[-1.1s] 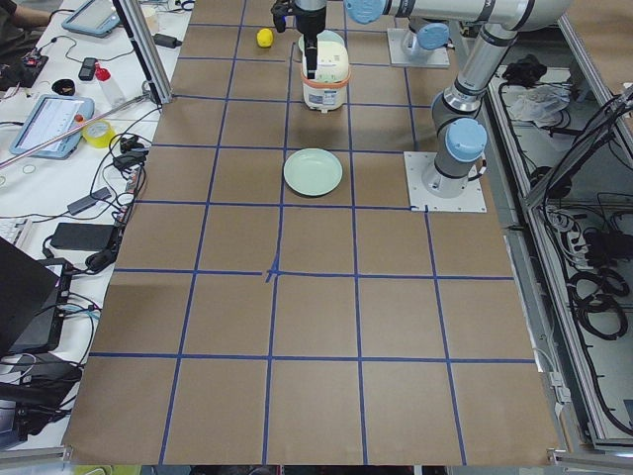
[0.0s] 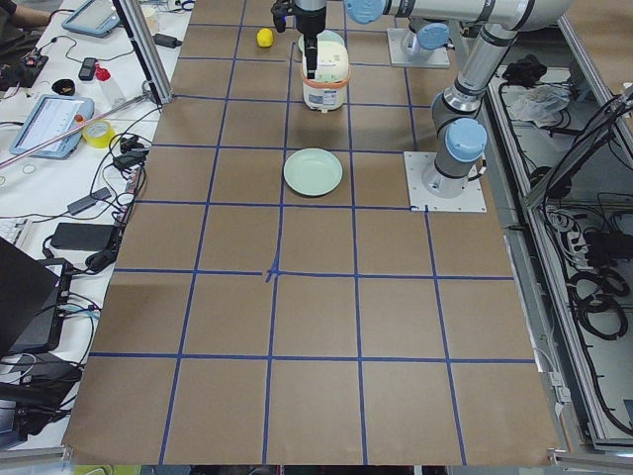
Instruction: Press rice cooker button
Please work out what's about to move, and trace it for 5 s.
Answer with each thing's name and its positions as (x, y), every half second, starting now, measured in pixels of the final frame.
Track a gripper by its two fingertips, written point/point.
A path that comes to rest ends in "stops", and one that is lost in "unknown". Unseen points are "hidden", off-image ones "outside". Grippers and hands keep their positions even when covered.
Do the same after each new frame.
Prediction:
right gripper: (310, 29)/(310, 24) (311, 28)/(311, 25) (312, 28)/(312, 26) (316, 32)/(316, 30) (319, 36)/(319, 34) (323, 41)/(323, 39) (325, 44)/(324, 42) (323, 38)/(322, 36) (319, 33)/(319, 31) (315, 31)/(315, 29) (310, 28)/(310, 26)

